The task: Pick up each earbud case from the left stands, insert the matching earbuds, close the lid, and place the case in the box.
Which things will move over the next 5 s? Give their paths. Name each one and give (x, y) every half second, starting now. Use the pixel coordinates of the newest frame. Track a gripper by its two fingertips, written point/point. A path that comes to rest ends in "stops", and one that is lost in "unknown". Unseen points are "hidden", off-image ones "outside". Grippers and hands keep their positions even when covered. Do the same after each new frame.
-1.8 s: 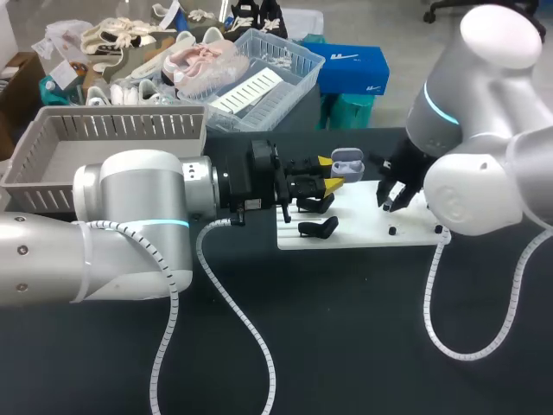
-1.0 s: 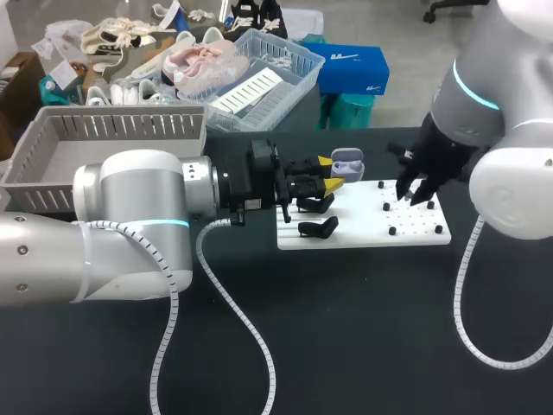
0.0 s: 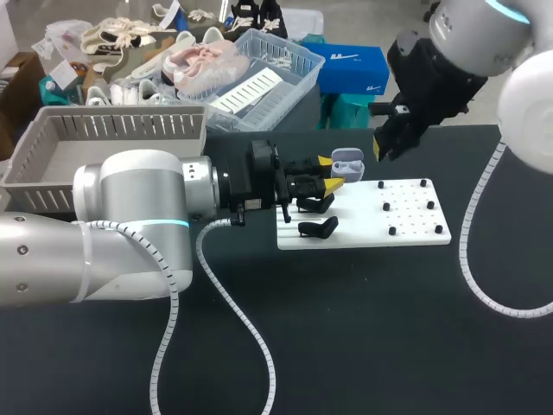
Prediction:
lavender earbud: (385, 157) (359, 157) (347, 161) (346, 164) stops
robot's right gripper: (382, 156)/(391, 156) (355, 152)/(362, 150) (341, 158)/(348, 156) (340, 162)/(348, 160) (341, 164)/(349, 161) (340, 165)/(348, 163) (339, 168)/(347, 166) (336, 167)/(347, 164) (336, 161)/(349, 158) (340, 154)/(353, 151) (336, 164)/(349, 161)

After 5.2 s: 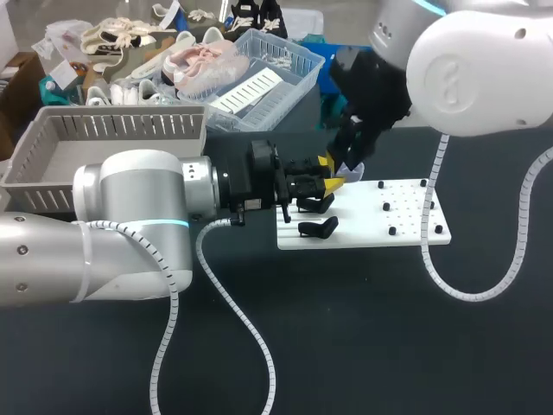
lavender earbud case: (347, 165) (347, 165) (347, 165) (347, 165) (347, 165) (347, 167) (346, 169) (341, 167) (317, 160) (261, 147) (206, 133)
robot's left gripper: (339, 168)/(342, 181) (339, 168)/(342, 181) (339, 168)/(342, 181) (339, 168)/(342, 181) (339, 168)/(342, 181) (339, 168)/(342, 181) (339, 168)/(342, 181) (339, 168)/(342, 181) (313, 160)/(317, 172) (259, 142)/(264, 153) (192, 129)/(198, 139)
robot's right gripper: (335, 170)/(348, 167) (332, 175)/(344, 172) (332, 171)/(345, 168) (339, 139)/(353, 136) (342, 143)/(355, 141) (342, 145)/(356, 143) (346, 147)/(360, 145) (368, 150)/(383, 149) (389, 165)/(405, 166) (392, 171)/(409, 172) (394, 172)/(411, 174)

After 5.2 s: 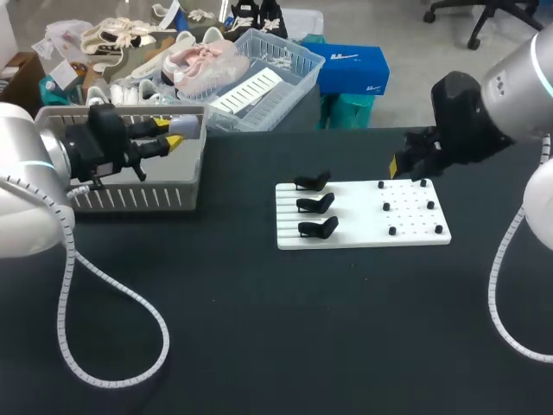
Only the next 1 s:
lavender earbud case: (184, 127) (163, 136) (168, 163)
robot's left gripper: (175, 128)/(182, 138) (154, 138)/(161, 146) (150, 137)/(164, 151)

